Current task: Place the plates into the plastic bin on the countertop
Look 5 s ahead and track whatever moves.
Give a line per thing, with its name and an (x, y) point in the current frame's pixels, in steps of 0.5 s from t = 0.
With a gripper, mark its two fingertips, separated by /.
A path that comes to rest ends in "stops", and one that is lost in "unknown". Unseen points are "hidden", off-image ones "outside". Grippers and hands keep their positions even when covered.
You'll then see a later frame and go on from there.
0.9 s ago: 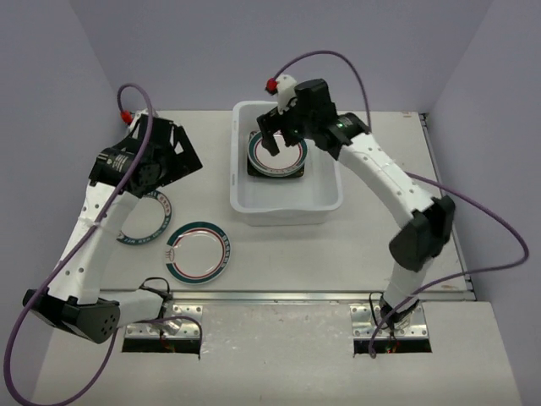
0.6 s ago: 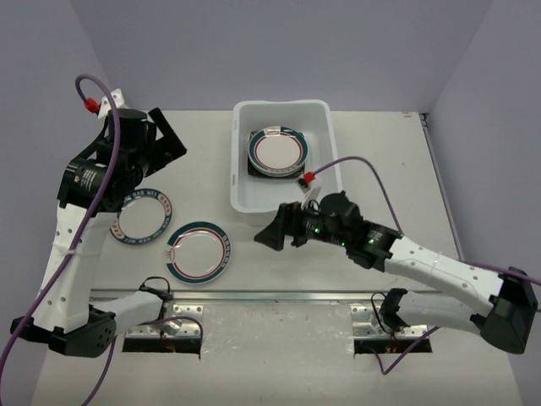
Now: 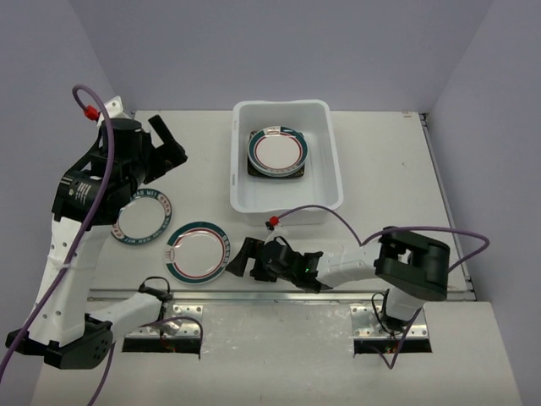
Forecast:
green-rimmed plate with red ring: (198, 252) (199, 253) (213, 268) (231, 225) (269, 164) (283, 146) stops
robot's left gripper: (148, 165)/(181, 149) (157, 171)/(190, 157) (156, 170)/(191, 158) (143, 153)/(178, 136) (169, 165)/(201, 151) (180, 182)/(209, 167) (171, 222)/(196, 202) (156, 228)/(174, 202) (137, 249)/(141, 220) (145, 250)/(148, 227) (148, 240)/(149, 235)
robot's right gripper: (228, 268)/(249, 273) (218, 264)/(222, 267) (236, 270)/(236, 270) (256, 261)/(256, 261) (295, 155)/(295, 155) (300, 143)/(301, 144) (296, 132)/(319, 140) (292, 136)/(316, 142) (290, 150)/(302, 158) (289, 134)/(299, 144) (295, 140)/(312, 146)

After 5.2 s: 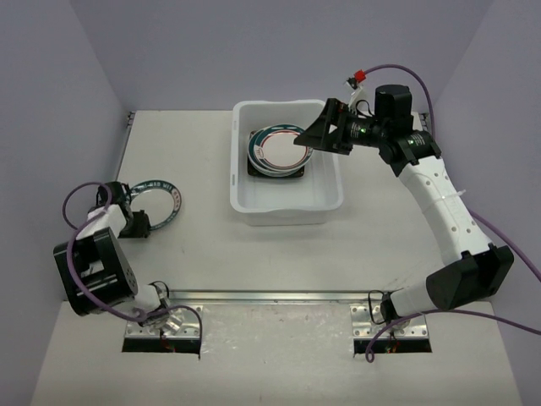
plate with lettered green rim: (151, 206) (166, 163) (202, 128) (268, 127) (296, 129) (288, 140) (281, 146) stops
robot's left gripper: (149, 232)/(149, 229) (147, 199)/(147, 199) (191, 142)/(191, 142) (231, 149)/(231, 149) (197, 148)/(219, 131) (198, 186)/(223, 175) (194, 190)/(220, 180) (185, 188)/(214, 179) (155, 146)/(189, 136) (145, 165)/(178, 154) unknown
robot's right gripper: (296, 141)/(313, 146) (300, 137)/(310, 146) (270, 120)/(284, 127) (282, 133)/(282, 133) (320, 130)/(321, 130) (305, 142)/(306, 142) (284, 146)/(307, 150) (283, 146)/(307, 148) (315, 138)/(345, 136) (360, 195)/(394, 191) unknown

